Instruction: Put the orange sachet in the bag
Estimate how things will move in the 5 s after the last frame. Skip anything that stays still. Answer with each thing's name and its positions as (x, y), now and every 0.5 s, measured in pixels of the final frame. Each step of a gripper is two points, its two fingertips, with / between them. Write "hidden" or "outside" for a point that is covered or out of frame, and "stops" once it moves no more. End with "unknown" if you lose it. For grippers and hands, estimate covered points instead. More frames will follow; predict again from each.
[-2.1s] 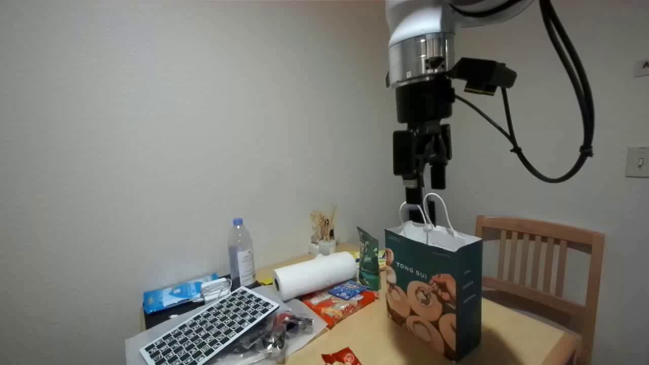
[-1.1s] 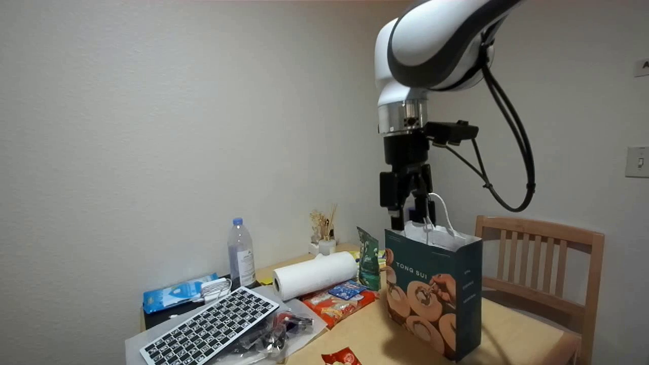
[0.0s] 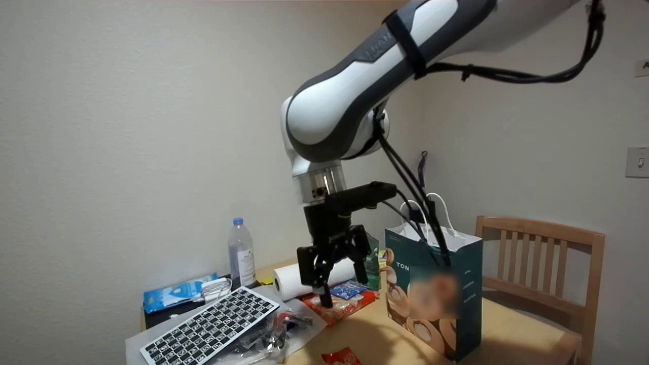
orange snack sachet: (346, 362) (346, 362) (346, 362) (346, 362) (346, 362) (346, 362) (343, 363) (333, 364) (333, 363) (326, 364) (301, 363)
gripper: (364, 281)/(331, 303) (360, 287)/(324, 308) (373, 305)/(333, 320) (369, 314)/(330, 330) (377, 357)/outside (374, 355)/outside (361, 344)/outside (339, 349)/outside (333, 359)/outside outside (306, 352)/(305, 353)

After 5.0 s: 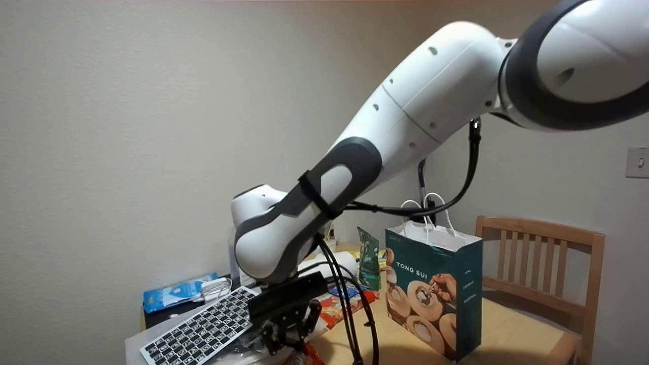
orange snack sachet: (301, 363) (278, 324) (281, 313) (295, 230) (310, 202) (339, 171) (397, 166) (422, 166) (439, 164) (449, 192) hidden
gripper: (306, 352)/(305, 353) (291, 294)/(289, 295) (295, 284)/(294, 284) (304, 202)/(302, 203) (330, 174)/(329, 174) (353, 154)/(352, 153) (419, 146)/(418, 145) (435, 153)/(434, 153) (456, 153)/(455, 153) (464, 172)/(462, 171) (471, 170)/(459, 162)

